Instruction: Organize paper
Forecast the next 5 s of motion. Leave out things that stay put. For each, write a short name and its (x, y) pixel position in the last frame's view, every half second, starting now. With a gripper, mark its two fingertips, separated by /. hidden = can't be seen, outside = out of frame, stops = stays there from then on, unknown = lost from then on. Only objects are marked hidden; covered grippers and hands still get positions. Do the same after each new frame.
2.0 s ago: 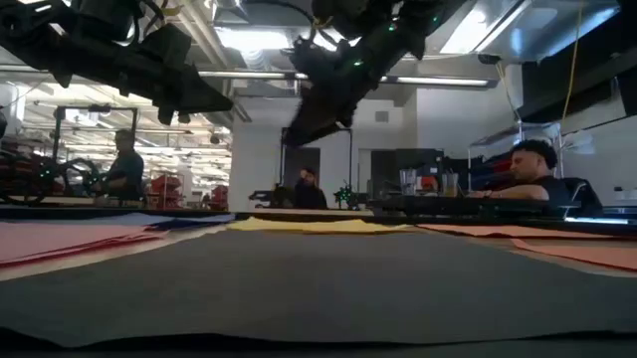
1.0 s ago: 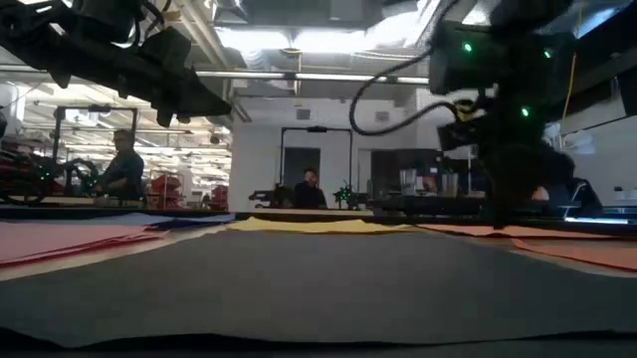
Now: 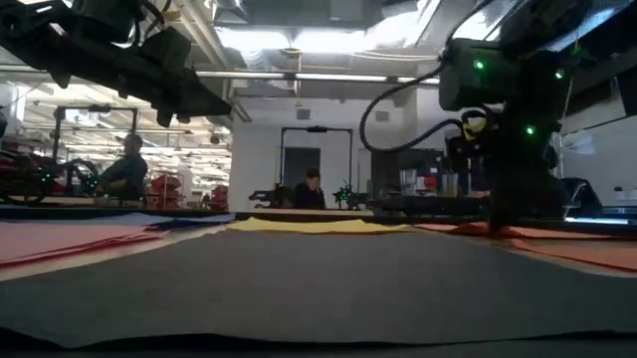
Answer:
orange paper sheet: (518, 231) (567, 228) (617, 225) (592, 255) (595, 257) (584, 255) (582, 255) (582, 255) (583, 255) (587, 254) (594, 253)
right gripper: (493, 232)/(499, 230) (507, 176)/(521, 176) (522, 119)/(542, 121) outside outside outside outside (474, 241)/(484, 240) (478, 244)/(490, 246) (490, 246)/(502, 248) (500, 246)/(512, 246)

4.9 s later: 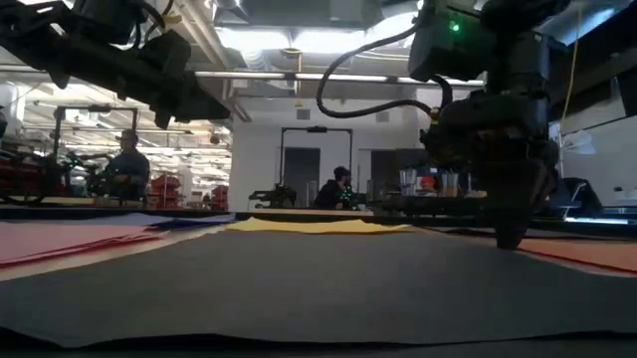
black paper sheet: (516, 233) (516, 233) (516, 233) (516, 233) (516, 233) (511, 224) (489, 187) (463, 143) (453, 180) (447, 236) (443, 271)
right gripper: (501, 248)/(514, 249) (497, 240)/(508, 238) (493, 232)/(502, 227) (479, 222)/(487, 217) (468, 233)/(476, 229) (473, 214)/(481, 211) outside outside outside outside (481, 153)/(491, 152)

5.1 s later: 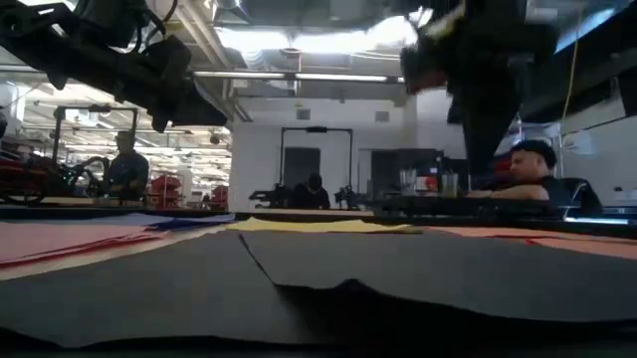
black paper sheet: (443, 271) (402, 276) (345, 283) (328, 286) stops
left gripper: (227, 121)/(223, 124) (224, 141)/(220, 144) (222, 158)/(218, 162) (226, 161)/(222, 166) (229, 162)/(225, 167) (229, 166)/(224, 170) stops
right gripper: (475, 177)/(484, 176) (487, 223)/(497, 224) (502, 243)/(514, 244) (511, 226)/(521, 226) (517, 218)/(538, 219) (525, 226)/(568, 230) (534, 235)/(597, 241) (516, 225)/(567, 228) (493, 224)/(524, 221) (478, 237)/(492, 230) (480, 234)/(488, 231)

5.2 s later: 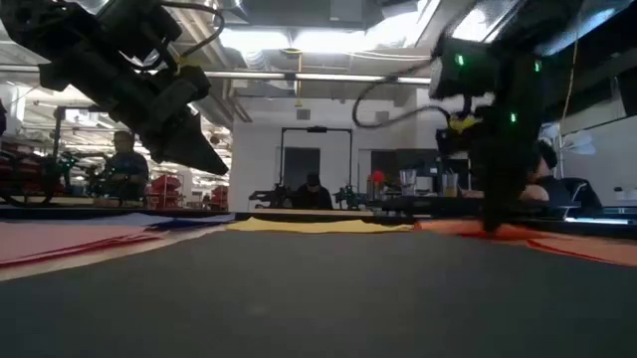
orange paper sheet: (506, 231) (552, 183) (609, 197) (610, 214) (611, 231) (606, 244) (595, 248) (593, 247) (580, 247) (589, 247) (590, 246)
left gripper: (228, 170)/(223, 174) (228, 170)/(223, 174) (228, 170)/(223, 174) (228, 170)/(223, 174) (228, 170)/(223, 174) (228, 170)/(223, 174) (214, 173)/(208, 176) (152, 189)/(142, 190) (127, 240)/(113, 241) (123, 251)/(109, 251) (125, 252)/(110, 253)
right gripper: (488, 231)/(495, 229) (555, 136)/(565, 135) outside outside outside outside outside (608, 234)/(626, 236) (614, 259)/(631, 260) (629, 264)/(635, 265) (613, 262)/(630, 264)

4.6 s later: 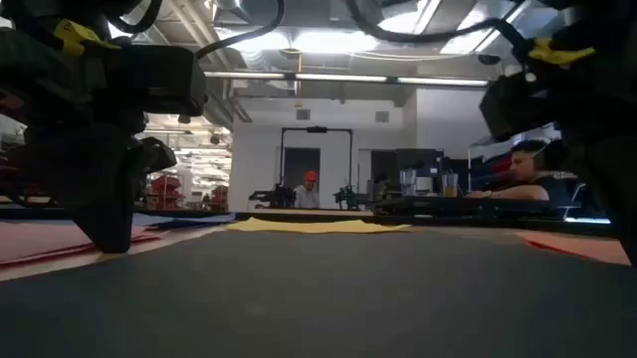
left gripper: (123, 252)/(110, 252) (125, 253)/(110, 254) (108, 244)/(92, 245) (90, 235)/(73, 237) (99, 229)/(82, 231) (148, 226)/(133, 228) (197, 224)/(184, 226) (221, 224)/(210, 225) (227, 225)/(219, 227) (232, 227)/(227, 228) (231, 231)/(225, 232)
right gripper: (633, 265)/(635, 265) (608, 262)/(628, 264) (610, 258)/(630, 260) (612, 255)/(631, 257) (586, 249)/(605, 251) (519, 238)/(536, 239) (451, 226)/(467, 227) (424, 225)/(438, 225) (425, 230)/(436, 230) (424, 234)/(433, 234) (421, 234)/(430, 235)

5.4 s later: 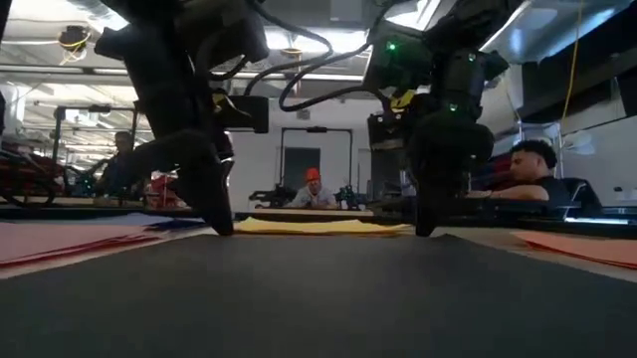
left gripper: (231, 234)/(223, 235) (228, 235)/(220, 235) (232, 188)/(226, 189) (155, 195)/(142, 196) (107, 241)/(92, 242) (111, 253)/(93, 255) (111, 253)/(94, 254) (104, 242)/(86, 243) (86, 214)/(67, 214) (98, 247)/(81, 247) (70, 255)/(48, 256)
right gripper: (419, 235)/(428, 236) (429, 236)/(442, 236) (433, 235)/(446, 235) (494, 231)/(506, 231) (531, 243)/(546, 245) (534, 259)/(558, 262) (530, 261)/(556, 265) (526, 258)/(550, 262) (521, 249)/(538, 251) stops

